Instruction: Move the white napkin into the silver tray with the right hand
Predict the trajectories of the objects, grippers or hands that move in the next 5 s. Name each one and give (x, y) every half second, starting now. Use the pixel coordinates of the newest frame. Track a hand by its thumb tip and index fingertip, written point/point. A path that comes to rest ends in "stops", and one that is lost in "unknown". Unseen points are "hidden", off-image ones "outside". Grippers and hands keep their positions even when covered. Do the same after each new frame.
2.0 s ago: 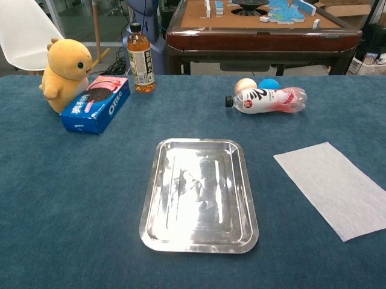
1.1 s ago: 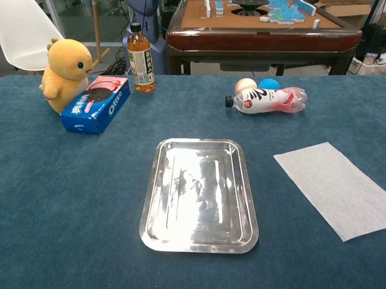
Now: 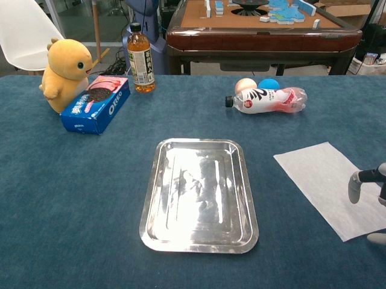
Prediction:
white napkin: (338, 189) (338, 189) (339, 188) (338, 181) (330, 167) (300, 158) (261, 151) (217, 142) (181, 148) (189, 152) (195, 152)
right robot hand: (370, 237)/(354, 200) (362, 241)/(347, 205) (357, 235)/(346, 207) (348, 208)/(347, 201) (326, 172)/(326, 164) (282, 150)/(283, 142) (239, 139)/(239, 131) (198, 134)/(197, 126) (177, 145)/(177, 138) (198, 153)/(197, 145) (206, 155)/(206, 148)

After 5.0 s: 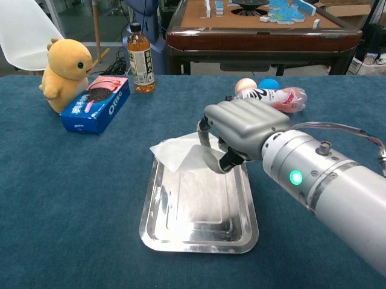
white napkin: (195, 152) (200, 164) (196, 178) (193, 183) (193, 193) (193, 199) (193, 199) (193, 199) (193, 199) (193, 199) (197, 196)
right robot hand: (206, 155)/(206, 148) (198, 172)/(200, 166) (192, 187)/(193, 181) (191, 213)/(191, 195) (192, 224)/(186, 185) (196, 203)/(186, 166) (217, 153)/(210, 164) (216, 149)/(210, 158) (205, 149)/(194, 151) (201, 153)/(191, 157) (211, 153)/(201, 155)

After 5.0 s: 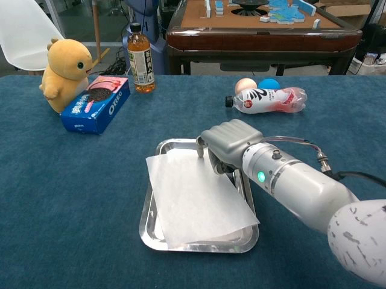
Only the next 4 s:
right robot hand: (211, 153)/(201, 155) (224, 149)/(215, 150) (219, 149)/(208, 150) (214, 154)/(203, 158) (219, 155)/(209, 159) (218, 136)/(205, 133) (266, 146)/(246, 108) (346, 144)/(319, 105) outside

